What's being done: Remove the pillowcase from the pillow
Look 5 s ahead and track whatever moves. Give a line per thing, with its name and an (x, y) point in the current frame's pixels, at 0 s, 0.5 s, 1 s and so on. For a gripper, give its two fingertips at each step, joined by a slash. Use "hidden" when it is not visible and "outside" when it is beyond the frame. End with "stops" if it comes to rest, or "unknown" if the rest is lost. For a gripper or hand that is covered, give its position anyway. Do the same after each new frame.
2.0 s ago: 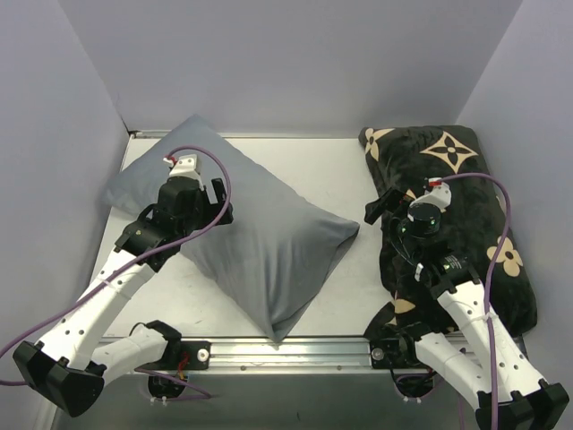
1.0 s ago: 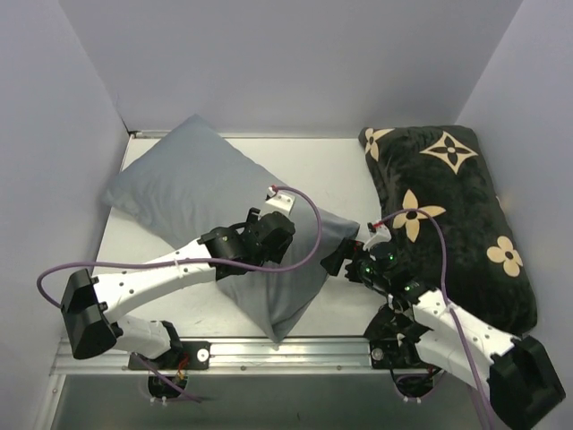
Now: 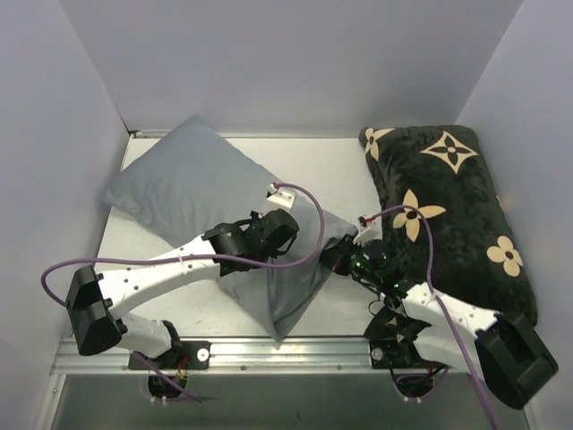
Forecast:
grey pillowcase: (229, 214) (227, 214) (226, 212) (225, 209) (225, 206) (224, 205) (224, 205) (223, 204) (228, 202) (240, 201) (251, 201)
robot's left gripper: (266, 237)/(267, 238) (283, 239)/(312, 260) (281, 248)/(311, 269) (288, 260)/(296, 264) (279, 241)/(279, 241) (286, 230)/(286, 230) (287, 227)/(287, 227) (287, 228)/(287, 228) (285, 232)/(285, 232) (262, 229)/(262, 229) (270, 237)/(274, 239)
robot's right gripper: (316, 256)/(316, 256) (318, 240)/(318, 240) (315, 222)/(315, 222) (316, 213)/(316, 213) (327, 208)/(327, 208) (327, 222)/(336, 223) (304, 269)/(314, 270) (288, 266)/(303, 271) (277, 257)/(284, 260) (318, 238)/(318, 239) (325, 236)/(326, 236)

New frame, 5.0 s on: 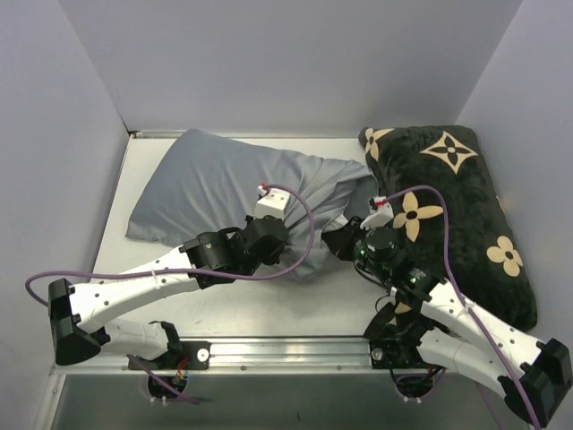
grey pillowcase: (251, 201) (252, 200) (252, 198) (253, 198) (255, 197) (260, 194) (266, 180) (264, 169) (260, 175) (258, 174) (254, 171)
white pillow: (252, 202) hidden hidden hidden hidden (276, 203) (280, 196) (270, 190) (264, 193) (262, 189) (260, 182)
robot's left gripper: (270, 238)/(278, 241) (290, 238)/(323, 256) (296, 242)/(331, 258) (313, 245)/(313, 245) (269, 252)/(269, 252) (249, 247)/(249, 247) (230, 197)/(230, 197) (219, 214)/(232, 210) (206, 215)/(237, 207) (237, 216)/(270, 222) (262, 222)/(294, 244)
robot's right gripper: (325, 235)/(325, 235) (321, 220)/(322, 220) (322, 221)/(322, 221) (322, 222)/(323, 222) (338, 216)/(339, 217) (350, 219)/(350, 219) (333, 221)/(334, 221) (295, 251)/(296, 251) (292, 247)/(293, 247) (289, 238)/(289, 238) (289, 230)/(290, 230)

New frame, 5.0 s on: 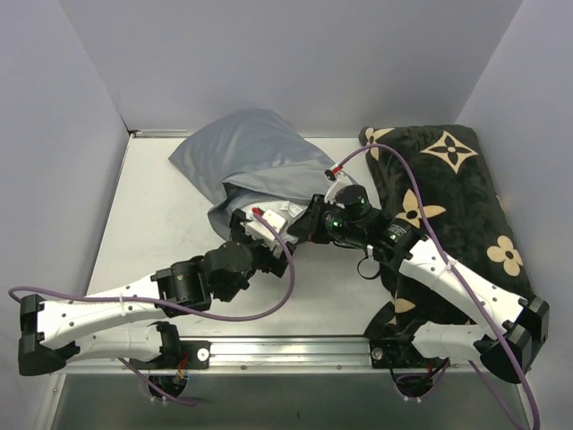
grey pillowcase: (254, 171) (254, 171) (254, 171) (254, 172) (256, 174) (255, 177) (253, 178) (253, 180) (254, 179) (241, 178) (237, 174)
robot's left gripper: (261, 223)/(293, 244) (273, 219)/(300, 244) (269, 209)/(294, 230) (289, 222)/(290, 223) (274, 226)/(275, 227) (272, 221)/(273, 221) (268, 221)/(269, 222) (270, 223)/(271, 223) (263, 226)/(264, 227) (252, 221)/(253, 222) (252, 181)/(254, 181)
robot's right gripper: (289, 230)/(290, 230) (290, 228)/(291, 228) (289, 227)/(290, 227) (291, 224)/(292, 224) (310, 221)/(328, 217) (310, 230)/(332, 221) (314, 215)/(339, 205) (344, 196)/(349, 195) (369, 184)/(372, 184) (321, 190)/(333, 193) (329, 197)/(342, 199)

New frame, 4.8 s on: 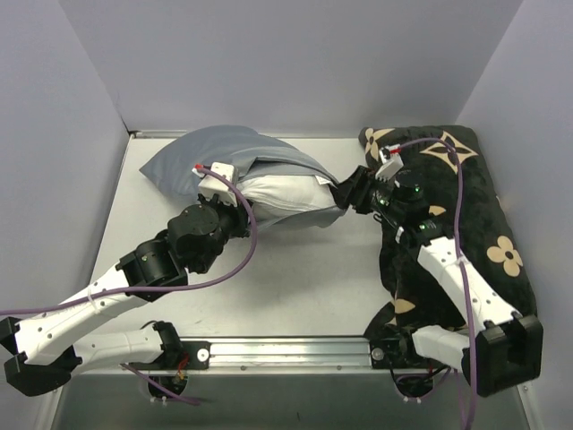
grey pillowcase: (237, 174) (236, 174) (244, 174) (241, 184) (235, 194) (232, 197) (228, 194) (238, 188) (253, 184) (248, 187) (231, 183)
white pillow: (251, 180) (258, 178) (267, 184) (270, 198) (272, 211) (278, 218) (279, 215) (279, 187) (283, 153) (279, 140) (279, 142)
robot's left gripper: (249, 198)/(250, 198) (256, 171)/(258, 171) (267, 182)/(269, 182) (273, 227)/(274, 227) (286, 254)/(286, 255) (295, 267)/(296, 268) (296, 266)/(297, 267) (278, 205)/(279, 205) (275, 150)/(277, 151) (275, 124)/(277, 124) (269, 116)/(270, 116)
robot's right gripper: (324, 192)/(337, 194) (328, 199)/(341, 201) (321, 183)/(335, 188) (315, 160)/(326, 166) (305, 157)/(312, 156) (294, 150)/(304, 146) (287, 173)/(299, 174) (315, 133)/(330, 142) (353, 90)/(366, 108) (323, 117)/(341, 129) (292, 156)/(315, 162)

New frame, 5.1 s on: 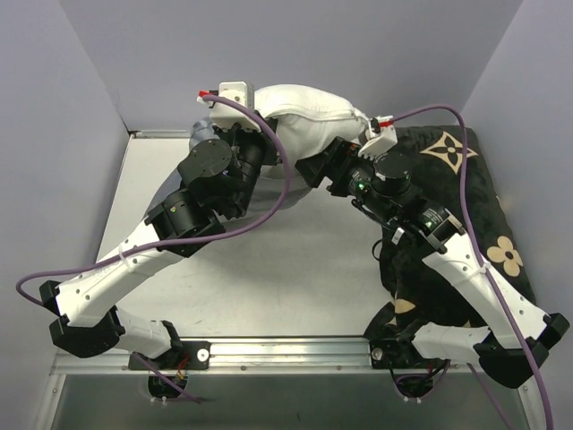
grey pillowcase: (227, 182) (242, 190) (246, 190) (242, 193) (241, 202) (242, 203) (232, 187) (212, 179) (213, 180) (212, 183) (216, 184)
white pillow: (279, 143) (286, 129) (287, 128) (289, 129) (295, 132) (287, 143) (268, 164) (259, 180) (266, 190) (274, 205) (275, 212)
robot's left gripper: (273, 116)/(274, 116) (283, 112)/(284, 112) (285, 111)/(286, 111) (286, 110)/(288, 110) (296, 105)/(297, 105) (278, 128)/(280, 128) (253, 180)/(254, 180) (249, 197)/(250, 196) (261, 223)/(262, 223) (283, 266)/(284, 266) (289, 267)/(290, 267)
robot's right gripper: (296, 164)/(319, 169) (290, 168)/(316, 170) (300, 175)/(324, 176) (291, 160)/(314, 163) (284, 214)/(288, 213) (286, 213)/(290, 215) (299, 192)/(308, 200) (305, 182)/(314, 189) (305, 164)/(307, 165) (285, 166)/(289, 169) (322, 142)/(338, 158)

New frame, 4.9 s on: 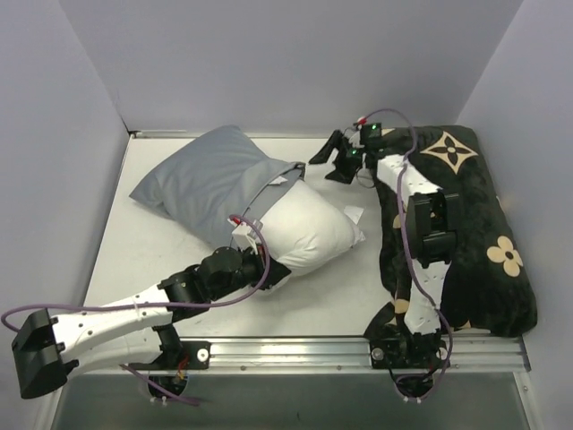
grey pillowcase: (217, 184) (215, 183) (213, 183) (213, 183) (214, 185) (214, 185) (216, 185) (218, 185) (220, 188) (231, 195) (239, 196)
white pillow: (275, 213) (274, 209) (274, 206) (273, 205) (274, 204) (278, 205) (282, 203) (285, 202) (290, 201) (298, 190) (302, 170)
robot's left gripper: (289, 268)/(290, 269) (298, 257)/(299, 257) (308, 253)/(309, 253) (316, 253)/(317, 253) (324, 253)/(325, 254) (310, 215)/(329, 223) (256, 197)/(289, 201) (252, 195)/(282, 200) (248, 189)/(248, 189) (217, 181)/(217, 181) (211, 172)/(233, 164)
robot's right gripper: (309, 162)/(323, 175) (340, 171)/(358, 188) (308, 228)/(328, 240) (304, 224)/(322, 238) (312, 224)/(314, 225) (323, 218)/(326, 219) (324, 210)/(327, 211) (325, 209)/(328, 210) (326, 204)/(329, 205) (344, 188)/(348, 189) (340, 145)/(344, 146)

